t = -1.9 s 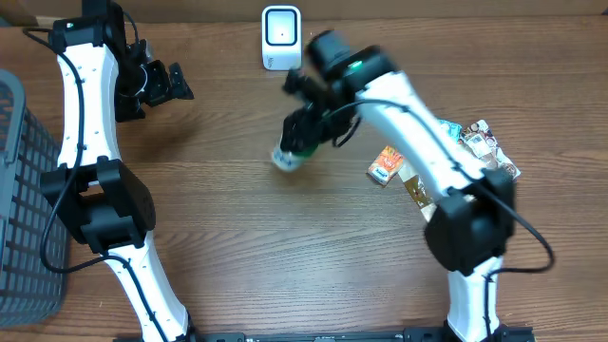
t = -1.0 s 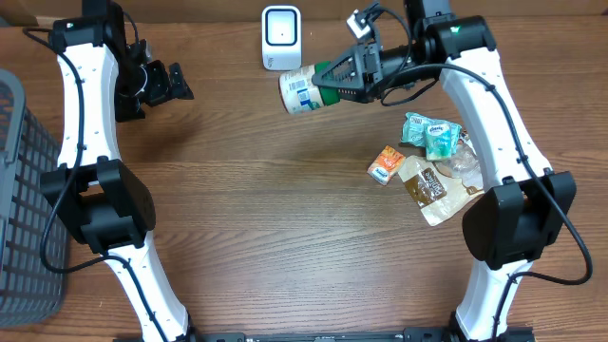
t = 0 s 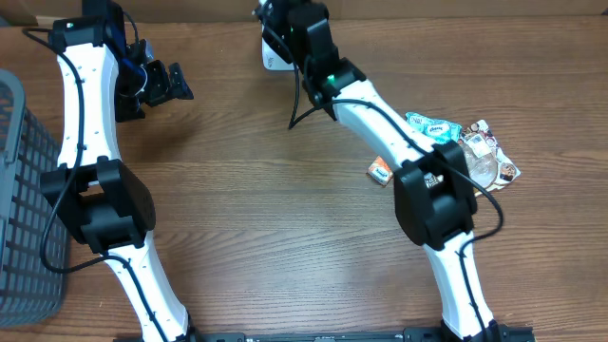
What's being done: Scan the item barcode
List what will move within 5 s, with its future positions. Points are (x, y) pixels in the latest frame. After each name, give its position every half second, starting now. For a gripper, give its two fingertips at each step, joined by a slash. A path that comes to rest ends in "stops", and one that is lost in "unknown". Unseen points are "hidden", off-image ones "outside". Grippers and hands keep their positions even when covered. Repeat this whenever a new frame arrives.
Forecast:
white jar with green lid: hidden hidden (291, 8) (260, 16) (307, 125) (371, 129) (407, 123) (398, 122) (375, 134) (370, 136) (371, 138)
robot's right gripper: (273, 22)/(294, 1) (290, 33)/(299, 11) (289, 22)/(300, 1) (264, 34)/(281, 7) (303, 144)/(321, 125) (362, 125)/(388, 117) (390, 115)/(428, 117) (385, 111)/(430, 114) (406, 58)/(469, 59) (468, 112)/(542, 101) (520, 115)/(604, 110)

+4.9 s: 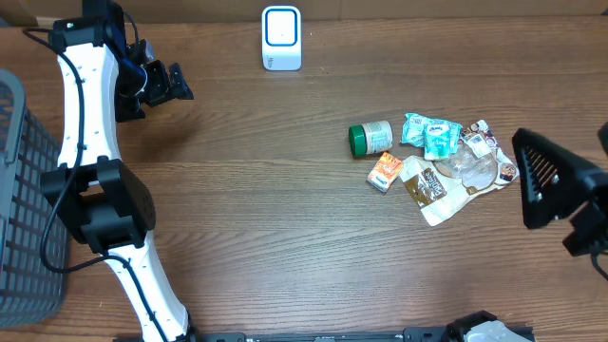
robot's left gripper: (149, 115)/(190, 97) (149, 115)/(190, 97) (149, 115)/(189, 97) (149, 115)/(189, 97) (149, 115)/(189, 97) (149, 115)/(189, 97) (149, 115)/(189, 97) (144, 108)/(186, 90) (79, 82)/(146, 66) (97, 110)/(160, 102) (130, 170)/(188, 169)
robot's right gripper: (516, 134)/(598, 125) (505, 43)/(583, 40) (463, 142)/(523, 134) (446, 170)/(499, 164) (436, 187)/(485, 181) (432, 193)/(479, 189) stops

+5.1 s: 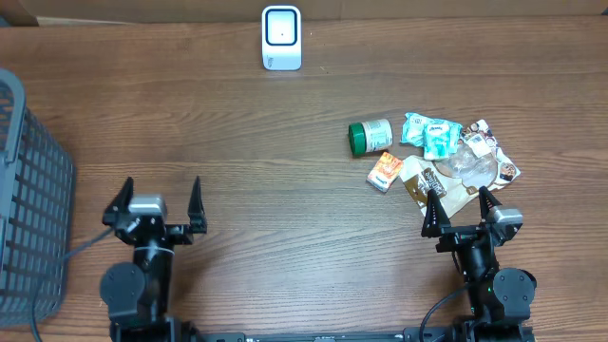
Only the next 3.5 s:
robot's left gripper: (136, 179)/(193, 179) (146, 198)/(199, 198) stops

